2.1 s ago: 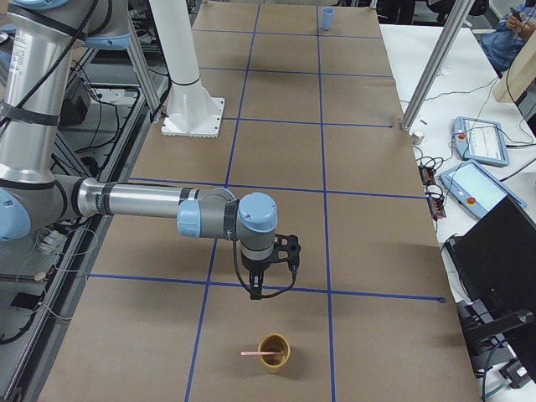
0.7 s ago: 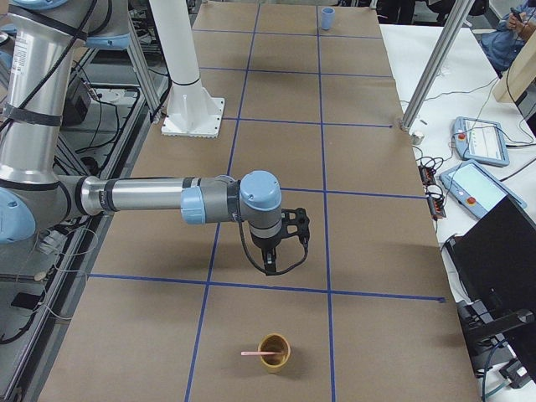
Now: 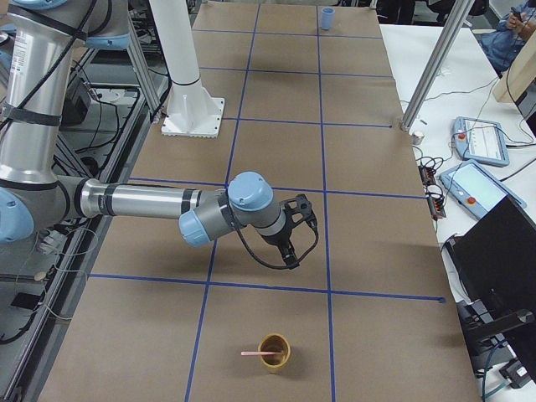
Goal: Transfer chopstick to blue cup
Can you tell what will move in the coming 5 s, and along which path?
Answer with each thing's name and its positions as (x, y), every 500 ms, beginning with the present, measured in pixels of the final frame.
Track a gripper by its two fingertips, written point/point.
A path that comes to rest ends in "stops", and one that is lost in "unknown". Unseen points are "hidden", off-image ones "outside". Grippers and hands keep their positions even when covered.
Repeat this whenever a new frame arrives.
blue cup: (327, 18) (327, 18) (327, 18) (327, 18) (327, 18) (327, 18) (328, 18) (328, 16) (328, 20) (326, 25) (325, 30)
robot's left gripper: outside outside outside/(323, 1) outside/(326, 5) (330, 5)/(325, 13) (328, 13)/(323, 21) (326, 17)/(322, 23) (324, 21)/(323, 21) (331, 8)/(331, 8) (334, 4)/(334, 4) (328, 23)/(328, 23)
robot's right gripper: (285, 237)/(296, 263) (291, 221)/(295, 249) (299, 206)/(301, 231) (302, 200)/(304, 223) stops

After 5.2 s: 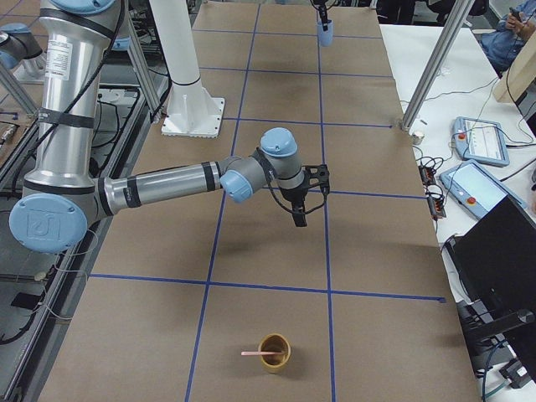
blue cup: (325, 33) (309, 66) (296, 93) (288, 107) (285, 111) stops
robot's left gripper: (325, 33)/(325, 33) (312, 66)/(312, 67) (297, 97)/(297, 98) (288, 111)/(288, 111) (284, 113)/(285, 113) (284, 109)/(284, 115) (282, 94)/(283, 104) (305, 60)/(301, 72) (332, 18)/(325, 27) outside/(325, 1) outside
robot's right gripper: (302, 203)/(304, 226) (302, 203)/(304, 227) (302, 204)/(304, 227) (302, 204)/(303, 228) (302, 204)/(303, 228) (302, 205)/(303, 228) (302, 205)/(303, 228) (300, 207)/(302, 231) (293, 222)/(296, 247) (278, 250)/(281, 279) (262, 278)/(271, 309)

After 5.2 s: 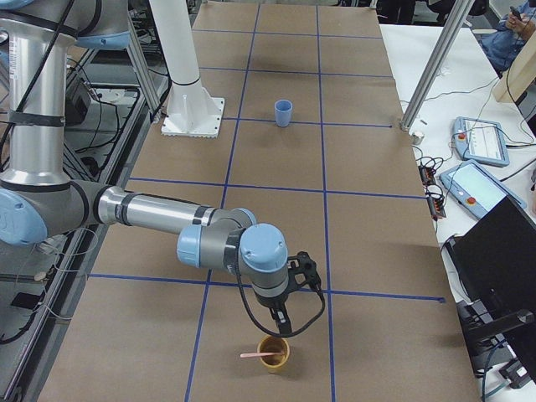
pink chopstick: (263, 353) (263, 353) (263, 353) (263, 353) (263, 351) (263, 349) (264, 345) (273, 324) (282, 303) (292, 259) (303, 196)
robot's right gripper: (269, 293)/(281, 325) (276, 321)/(290, 354) (253, 337)/(265, 367) (254, 348)/(260, 361) (254, 356)/(256, 359) (257, 353)/(259, 356) (252, 341)/(253, 344) (241, 334)/(243, 337) (260, 312)/(262, 315) (302, 252)/(305, 254) (327, 177)/(330, 178)

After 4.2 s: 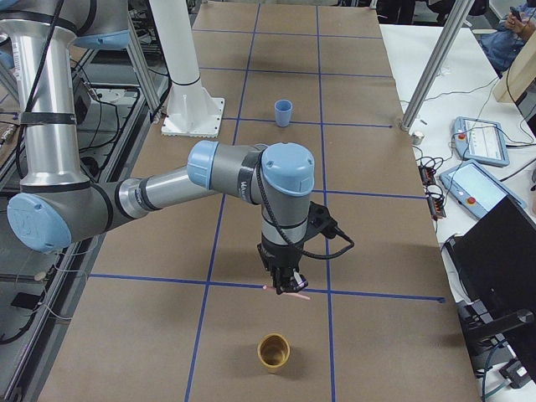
pink chopstick: (286, 293) (297, 230) (308, 167) (314, 114) (303, 106) (291, 98) (281, 102) (281, 105) (281, 108) stops
robot's right gripper: (278, 289)/(281, 292) (319, 214)/(321, 215) (326, 151)/(328, 151) (307, 111)/(309, 111) (293, 97)/(295, 97) (283, 94)/(285, 94) (278, 98)/(280, 98) (276, 97)/(278, 97) (272, 99)/(278, 99) (265, 90)/(285, 89) (286, 87)/(307, 85)

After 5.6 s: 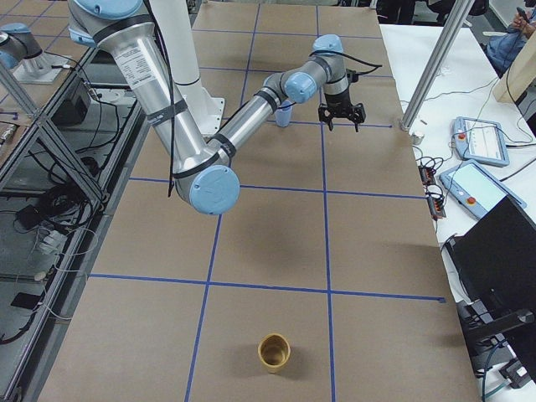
robot's right gripper: (332, 130)/(356, 131) (348, 170)/(375, 173) (343, 219)/(369, 231) (314, 275)/(328, 304) (289, 295)/(294, 329) (301, 276)/(299, 309) (300, 269)/(299, 301) (299, 267)/(299, 298) (296, 269)/(295, 299) stops

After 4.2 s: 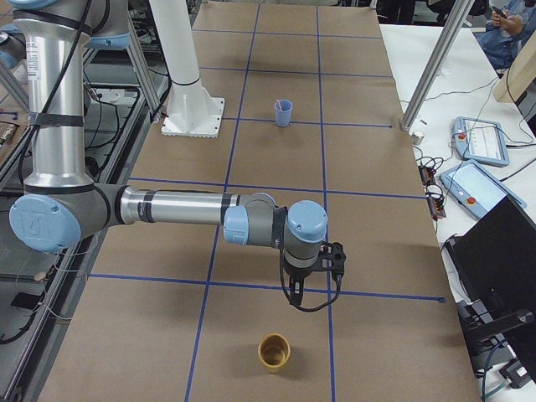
robot's right gripper: (293, 269)/(292, 300) (293, 268)/(292, 298) (293, 267)/(292, 298) (290, 269)/(288, 300) (284, 268)/(282, 299) (283, 268)/(281, 299) stops

